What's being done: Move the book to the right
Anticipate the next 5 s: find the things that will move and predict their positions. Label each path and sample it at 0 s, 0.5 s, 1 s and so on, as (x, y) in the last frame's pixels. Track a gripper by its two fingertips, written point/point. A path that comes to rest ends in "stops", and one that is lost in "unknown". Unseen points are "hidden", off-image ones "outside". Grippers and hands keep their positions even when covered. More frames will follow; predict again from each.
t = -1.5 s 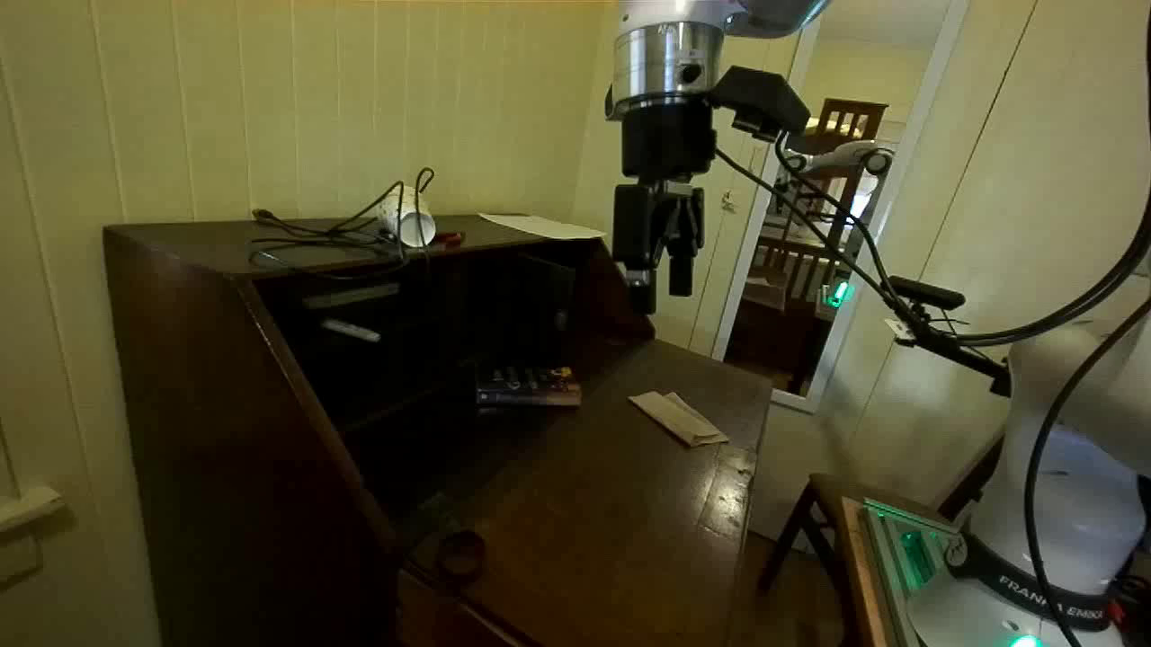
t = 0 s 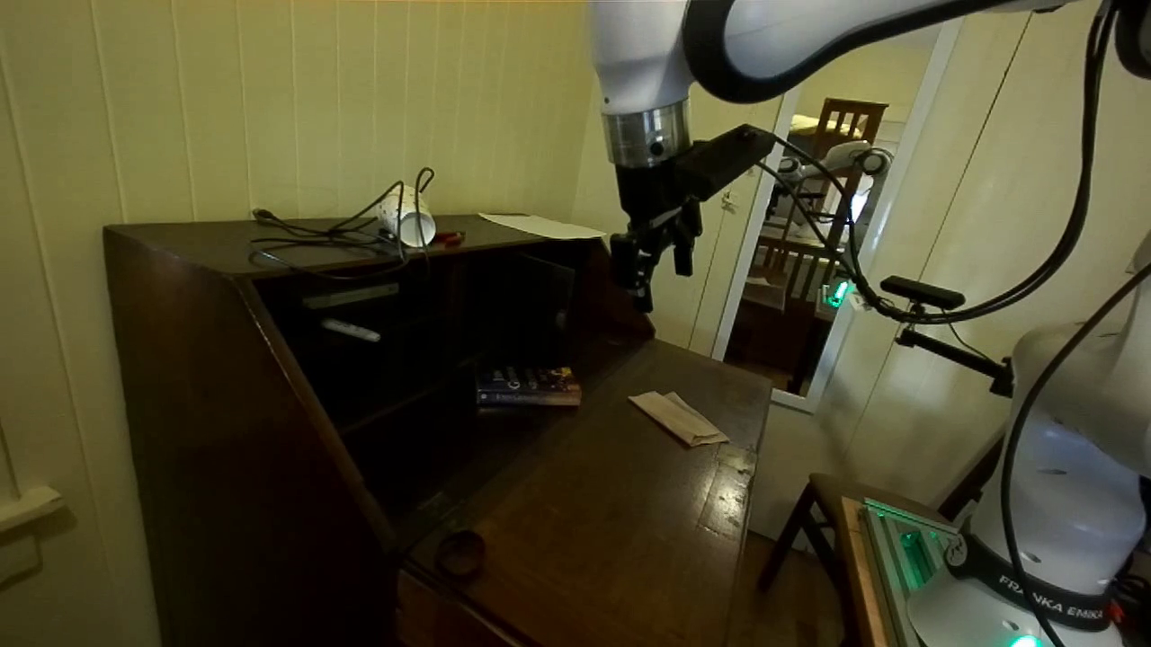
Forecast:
gripper: (682, 273)/(644, 307) (691, 278)/(654, 315) (671, 265)/(651, 310) (648, 260)/(635, 304) (606, 263)/(603, 306) (569, 303)/(577, 342) (569, 307)/(575, 347) (566, 319)/(573, 359) (564, 357)/(566, 400) (567, 363)/(566, 405) (554, 368)/(556, 407)

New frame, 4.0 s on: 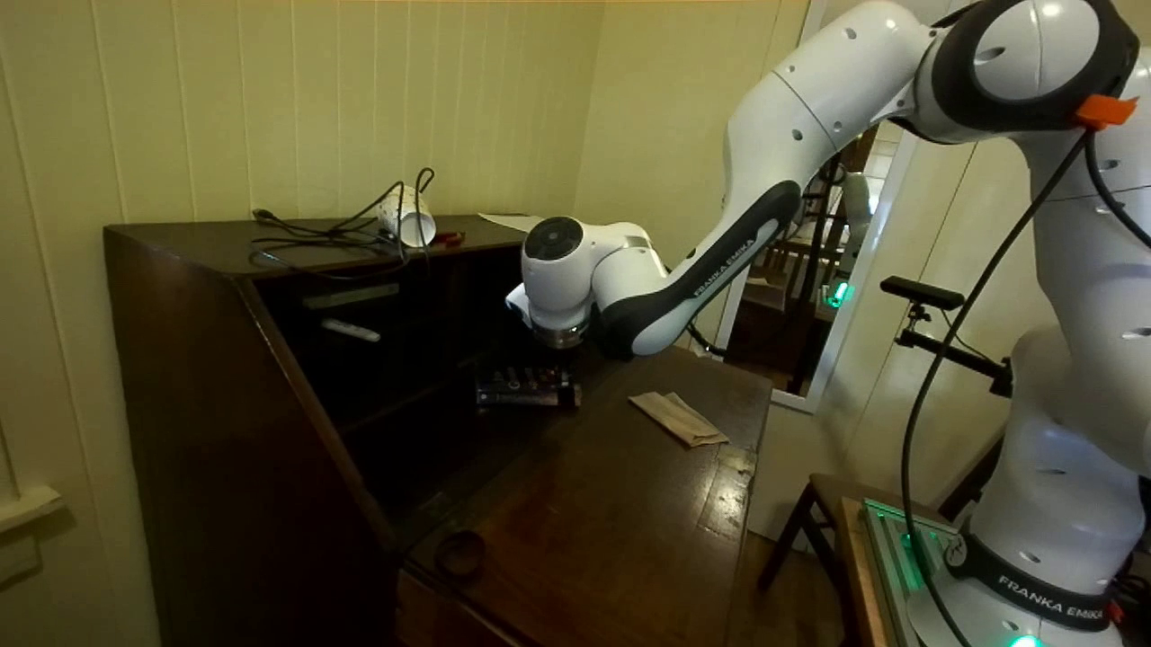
purple paperback book: (529, 386) (529, 386) (529, 386) (529, 386) (529, 386) (529, 382) (526, 378) (522, 373) (528, 352) (566, 352) (559, 382)
gripper: (564, 357)/(566, 400) (567, 363)/(566, 405) (554, 368)/(556, 407) (548, 366)/(549, 405) (536, 365)/(538, 405) (535, 372)/(536, 408) (541, 373)/(540, 388) (536, 373)/(536, 375) (534, 338)/(534, 340) (567, 328)/(566, 330) (567, 337)/(567, 338)

